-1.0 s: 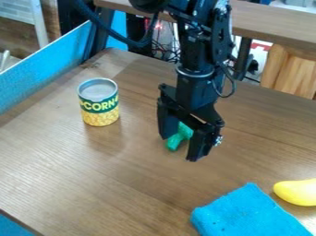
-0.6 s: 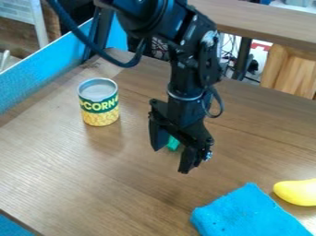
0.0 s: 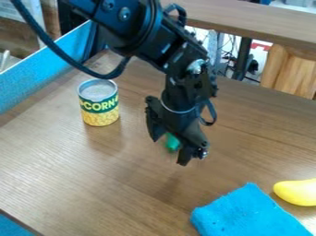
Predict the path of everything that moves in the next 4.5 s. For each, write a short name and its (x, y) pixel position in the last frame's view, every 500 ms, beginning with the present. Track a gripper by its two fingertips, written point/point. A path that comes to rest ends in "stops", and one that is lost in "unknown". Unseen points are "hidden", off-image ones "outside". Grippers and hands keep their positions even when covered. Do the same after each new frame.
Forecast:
green toy broccoli: (182, 132) (178, 131) (180, 129) (182, 127) (183, 127) (219, 107) (283, 114) (286, 141) (288, 137) (289, 134)
black robot gripper: (155, 140)/(182, 164) (157, 131)/(182, 151) (160, 131)/(184, 150) (163, 131)/(186, 149) (164, 131)/(186, 148) (200, 110)/(223, 130) (265, 115)/(286, 139) (267, 136)/(285, 160) (261, 113)/(285, 137) (257, 94)/(284, 119)

